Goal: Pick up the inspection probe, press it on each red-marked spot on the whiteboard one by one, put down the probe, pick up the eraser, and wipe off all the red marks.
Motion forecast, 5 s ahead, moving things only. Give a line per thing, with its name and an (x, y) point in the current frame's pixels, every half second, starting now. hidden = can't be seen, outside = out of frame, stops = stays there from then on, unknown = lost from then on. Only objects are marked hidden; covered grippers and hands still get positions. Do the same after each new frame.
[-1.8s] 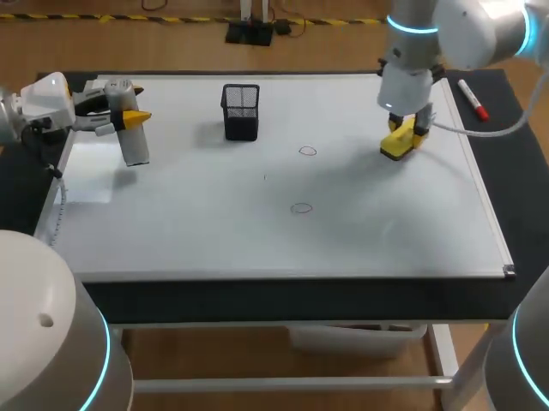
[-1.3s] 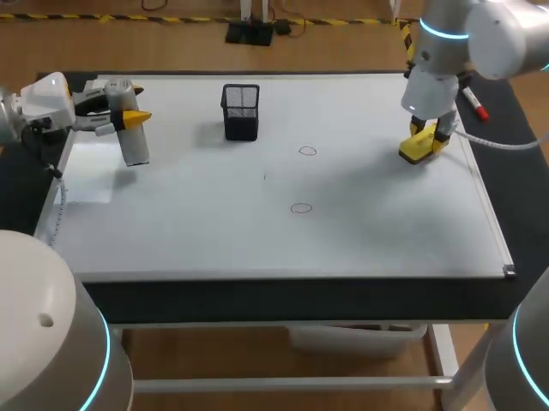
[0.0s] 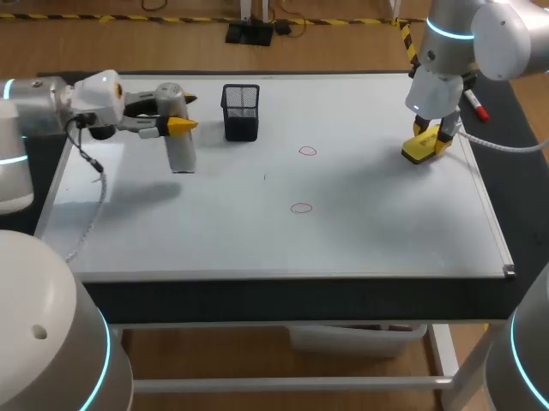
gray cylindrical inspection probe: (176, 128) (215, 123) (254, 117) (293, 111) (299, 112) (304, 114) (305, 115) (305, 116) (304, 112) (291, 109) (262, 114)
robot's left gripper: (188, 108) (236, 107) (277, 97) (307, 92) (314, 92) (318, 95) (320, 96) (320, 96) (319, 95) (306, 88) (276, 94)

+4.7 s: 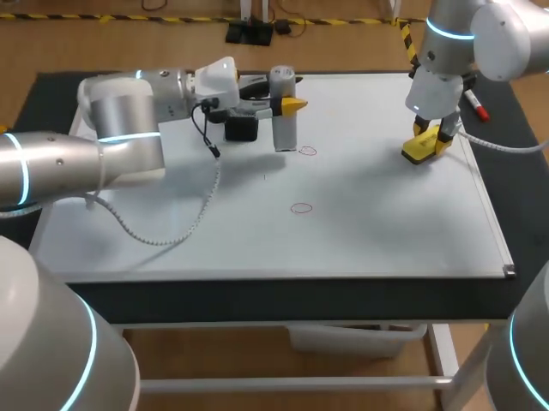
gray cylindrical inspection probe: (284, 109) (248, 117) (213, 121) (186, 123) (181, 124) stops
yellow whiteboard eraser: (426, 145) (426, 145) (426, 145) (426, 145) (422, 143) (397, 135) (355, 135) (321, 140) (301, 144) (293, 147) (293, 151)
robot's left gripper: (297, 89) (260, 97) (224, 99) (195, 102) stops
robot's right gripper: (430, 144) (430, 144) (430, 144) (430, 144) (430, 144) (401, 133) (357, 132) (322, 137) (301, 141) (295, 145) (295, 149)

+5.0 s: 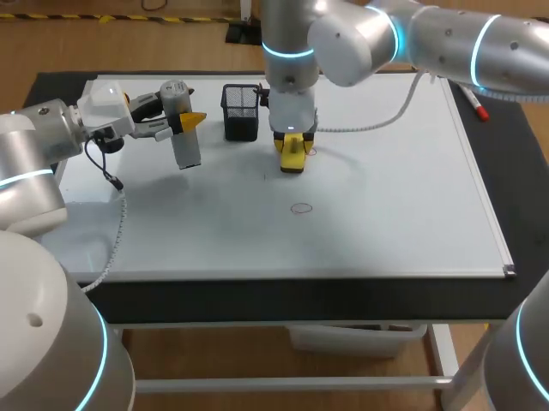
yellow whiteboard eraser: (293, 151) (300, 152) (315, 150) (328, 145) (316, 135) (298, 140) (298, 145) (309, 144) (320, 144) (331, 140) (359, 128)
robot's right gripper: (295, 149) (303, 149) (318, 148) (331, 142) (316, 129) (297, 138) (297, 143) (306, 141) (321, 143) (331, 140) (361, 124)

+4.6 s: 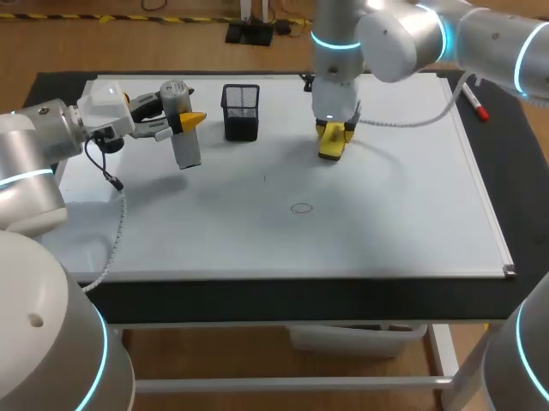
gray cylindrical inspection probe: (181, 124) (181, 124) (181, 124) (181, 124) (187, 126) (221, 136) (266, 152) (292, 165) (298, 170) (301, 172) (303, 174)
yellow whiteboard eraser: (334, 139) (365, 126) (403, 123) (417, 124) stops
robot's left gripper: (191, 102) (191, 102) (191, 102) (191, 102) (191, 102) (234, 115) (282, 133) (310, 148) (314, 153) (318, 155) (320, 156)
robot's right gripper: (336, 136) (369, 123) (406, 121) (423, 122) stops

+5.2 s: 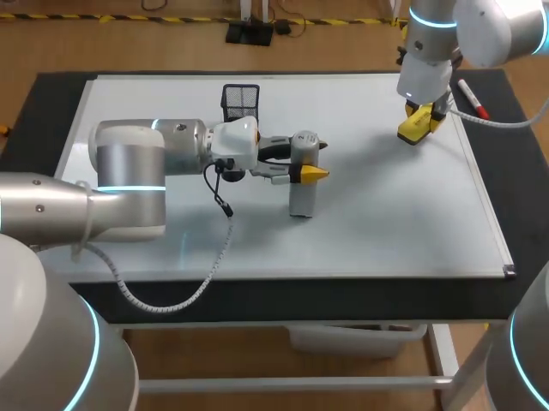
gray cylindrical inspection probe: (303, 174) (303, 174) (302, 170) (262, 159) (222, 148) (192, 141) (185, 138) stops
yellow whiteboard eraser: (419, 124) (419, 124) (419, 124) (419, 124) (419, 124) (419, 124) (419, 124) (405, 130) (386, 138) (355, 157) (314, 180)
robot's left gripper: (320, 157) (320, 157) (319, 152) (288, 135) (236, 125) (200, 119) (194, 115) stops
robot's right gripper: (424, 122) (424, 122) (424, 122) (424, 122) (424, 122) (424, 122) (424, 122) (424, 122) (397, 132) (360, 154) (314, 179)

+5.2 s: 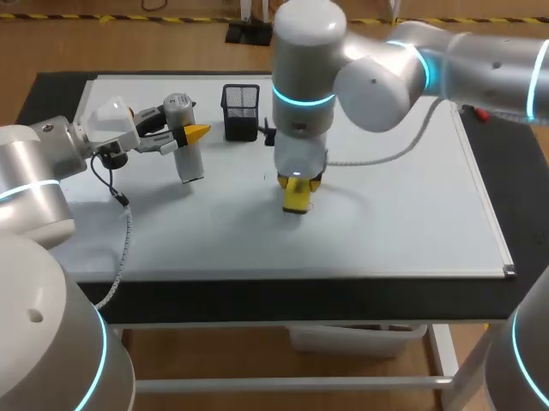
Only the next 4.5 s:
yellow whiteboard eraser: (298, 189) (280, 205) (281, 205) (284, 205) (293, 206) (306, 205) (314, 198) (319, 190) (302, 202) (302, 206)
robot's right gripper: (300, 186) (282, 201) (282, 204) (286, 203) (296, 203) (309, 203) (318, 191) (324, 182) (300, 200) (300, 205)

